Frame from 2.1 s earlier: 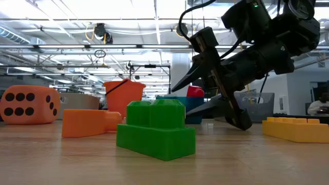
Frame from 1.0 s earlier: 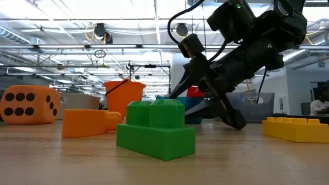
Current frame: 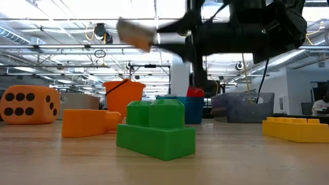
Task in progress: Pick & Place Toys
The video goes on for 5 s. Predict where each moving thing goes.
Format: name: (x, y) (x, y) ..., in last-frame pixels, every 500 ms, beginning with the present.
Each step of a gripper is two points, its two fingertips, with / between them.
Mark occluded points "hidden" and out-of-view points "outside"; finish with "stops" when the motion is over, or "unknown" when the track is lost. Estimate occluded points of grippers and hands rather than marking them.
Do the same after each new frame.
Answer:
grey and orange box: (136, 35) (153, 10) hidden hidden hidden hidden (103, 16) (77, 52) (77, 78) hidden hidden
robot's left gripper: outside outside outside outside outside outside (101, 14)/(104, 11) (77, 54)/(80, 54) (78, 79)/(82, 79) (77, 94)/(81, 93) (78, 97)/(82, 96)
robot's right gripper: (150, 43)/(151, 50) outside/(162, 6) outside outside/(177, 0) outside outside outside outside/(184, 3) outside/(184, 11) outside/(184, 13) outside/(184, 13)

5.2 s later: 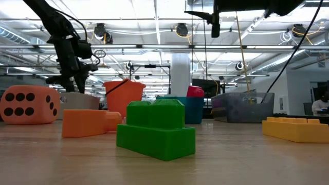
yellow toy block: (297, 130) (297, 130) (297, 130) (297, 130) (297, 130) (297, 130) (297, 130) (297, 130) (302, 128) (305, 125) (251, 61)
robot's left gripper: (77, 97)/(85, 95) (83, 85)/(93, 79) (107, 26)/(108, 14) outside outside outside outside outside outside outside outside
robot's right gripper: outside/(184, 13) outside/(184, 13) outside/(185, 10) outside outside outside (276, 57)/(278, 69) (270, 109)/(286, 110) (280, 134)/(300, 136) (289, 142)/(306, 142) (242, 83)/(249, 88)

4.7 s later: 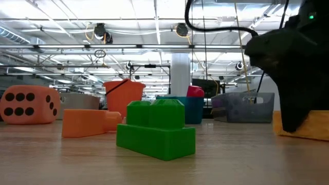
yellow toy block: (304, 124) (215, 19) (191, 34) (180, 69) (179, 91) hidden hidden hidden hidden hidden hidden
robot's left gripper: outside outside outside outside outside outside outside outside (73, 60)/(94, 33) (41, 71)/(58, 41) (52, 100)/(71, 74)
robot's right gripper: (289, 135)/(300, 136) (203, 28)/(210, 38) (180, 27)/(183, 33) (173, 68)/(178, 72) (173, 91)/(180, 95) (149, 45)/(155, 57) outside outside outside/(199, 4) outside/(222, 7) outside/(221, 2)

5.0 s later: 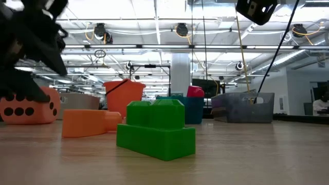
orange toy block: (90, 123) (90, 123) (94, 122) (99, 118) (110, 95) hidden hidden (97, 7) (121, 0) hidden hidden
robot's left gripper: (52, 100)/(71, 74) (66, 126)/(86, 100) (90, 126)/(109, 99) (102, 118)/(109, 107) (113, 95)/(115, 91) outside outside (92, 13)/(93, 12) outside outside outside
robot's right gripper: outside/(221, 2) outside/(220, 2) outside/(219, 0) outside/(219, 0) outside/(219, 0) outside outside outside outside outside outside

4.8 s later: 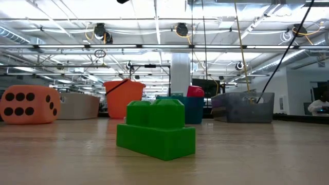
orange toy block: hidden hidden hidden hidden hidden hidden (186, 60) (187, 71) (189, 86) (191, 96) (191, 96)
robot's right gripper: outside outside outside outside outside outside (172, 32)/(176, 38) (181, 80)/(188, 83) (186, 85)/(193, 87) (180, 81)/(190, 85) (155, 7)/(159, 22)

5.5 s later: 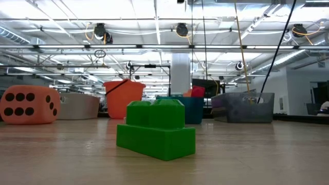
blue toy block: hidden hidden hidden hidden hidden hidden hidden hidden (195, 41) (203, 22) (210, 3)
robot's left gripper: outside outside (138, 31)/(139, 3) (165, 74)/(166, 61) (158, 85)/(154, 82) (157, 110)/(151, 110) (156, 123)/(149, 125) (151, 126)/(146, 128) (188, 65)/(190, 56) (210, 9)/outside (210, 11)/outside
robot's right gripper: outside outside outside outside outside/(241, 18) (244, 5)/(238, 24) (241, 7)/(236, 24) (241, 7)/(236, 24) outside/(232, 9) outside outside/(210, 6)

